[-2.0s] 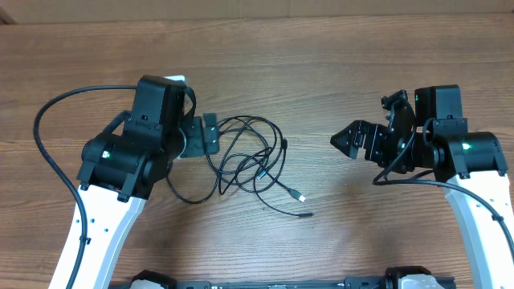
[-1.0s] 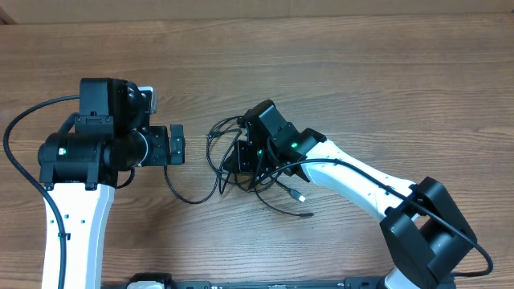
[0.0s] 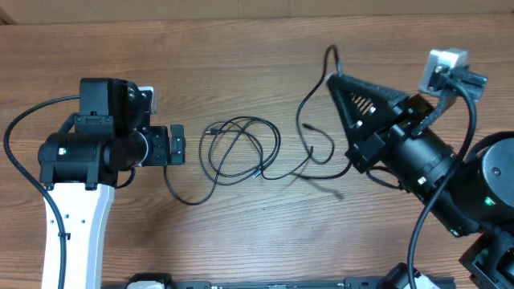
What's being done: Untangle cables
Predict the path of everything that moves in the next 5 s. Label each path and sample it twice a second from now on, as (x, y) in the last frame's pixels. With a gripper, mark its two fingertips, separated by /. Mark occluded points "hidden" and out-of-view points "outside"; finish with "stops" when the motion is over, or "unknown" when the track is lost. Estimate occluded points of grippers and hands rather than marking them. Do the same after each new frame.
black cable with USB-A plug: (320, 135) (438, 119) (498, 170) (494, 168) (490, 165) stops
robot's right gripper: (336, 77)/(336, 77) (505, 73)/(505, 73) outside outside outside (366, 92)/(389, 111) (239, 138)/(270, 142) (198, 151)/(225, 153) (199, 168)/(200, 168) (217, 138)/(225, 138) (204, 137)/(233, 136)

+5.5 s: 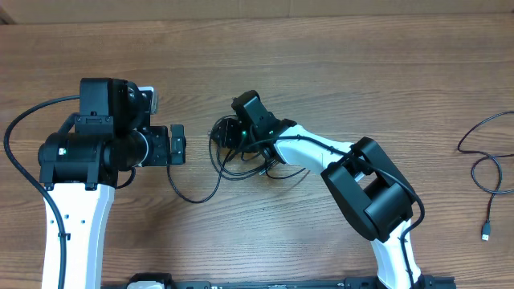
long black cable with silver plugs: (227, 159) (216, 141) (265, 108) (288, 128) (312, 117) (336, 116) (332, 112) (356, 113) (405, 121) (455, 129) (473, 112)
thin black cable: (252, 153) (240, 131) (275, 127) (285, 133) (292, 138) (293, 142) (284, 138) (284, 138) (285, 140) stops
robot's left gripper: (139, 144)/(185, 142) (139, 144)/(185, 142) (139, 144)/(185, 142) (139, 144)/(185, 142) (139, 144)/(185, 142) (139, 144)/(185, 142) (139, 144)/(185, 142) (164, 155)/(205, 150) (200, 159)/(236, 161) (203, 160)/(239, 161) (170, 118)/(215, 129)
robot's right gripper: (215, 135)/(226, 138) (197, 93)/(197, 93) (301, 4)/(301, 4) (335, 57)/(335, 57) (372, 52)/(372, 52) (381, 18)/(381, 18) (369, 28)/(369, 28) outside outside outside outside

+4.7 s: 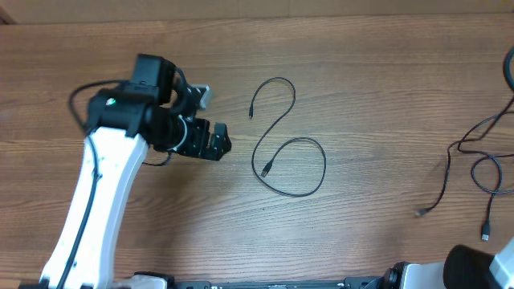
long black cable with silver plugs: (478, 132) (469, 94) (469, 107) (454, 126) (450, 128) stops
thin black cable: (287, 143) (287, 143) (287, 143) (287, 143) (287, 143) (287, 143) (287, 143) (287, 143) (287, 143) (284, 152) (281, 156)
robot's left gripper: (191, 140)/(229, 146) (170, 119)/(215, 129) (174, 119)/(218, 127) stops
robot's right gripper: outside outside outside outside outside (450, 27)/(482, 47) (348, 88)/(379, 83) (294, 149)/(318, 140) (265, 191)/(283, 177) (258, 205)/(276, 190) (252, 216)/(252, 216)

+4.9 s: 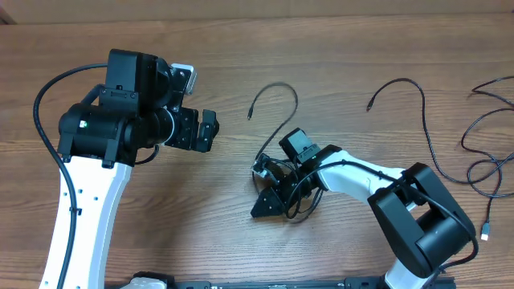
thin black cable: (283, 159) (275, 143) (305, 50) (444, 93) (482, 98) (471, 93) stops
robot's right gripper: (254, 214)/(257, 212) (238, 140)/(238, 140) outside outside outside (499, 34)/outside (457, 37)/(498, 60) (355, 59)/(403, 64) (345, 63)/(391, 67) stops

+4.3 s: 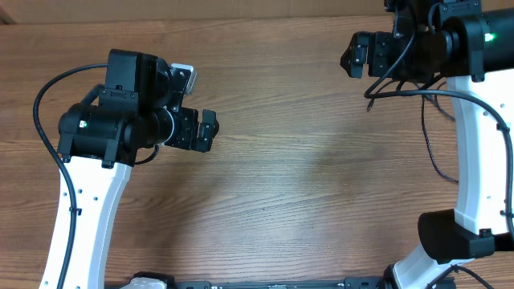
robot's left gripper: (174, 119)/(217, 127) (174, 119)/(217, 127) (174, 119)/(217, 127) (174, 121)/(217, 129) (165, 130)/(209, 142) (161, 138)/(207, 152) (142, 150)/(186, 158) (145, 170)/(184, 168) stops

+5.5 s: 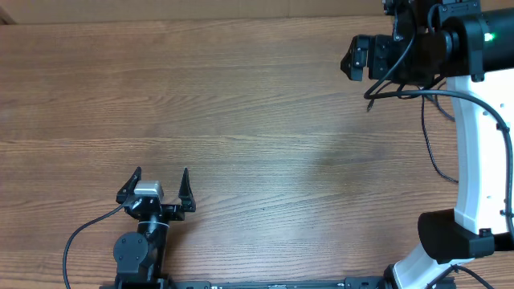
robot's right gripper: (345, 66)/(391, 71) (365, 28)/(416, 35) (343, 80)/(383, 75) (351, 148)/(389, 133) (355, 158)/(391, 153) (354, 167)/(395, 157) (357, 166)/(399, 158) (361, 164)/(405, 158) stops

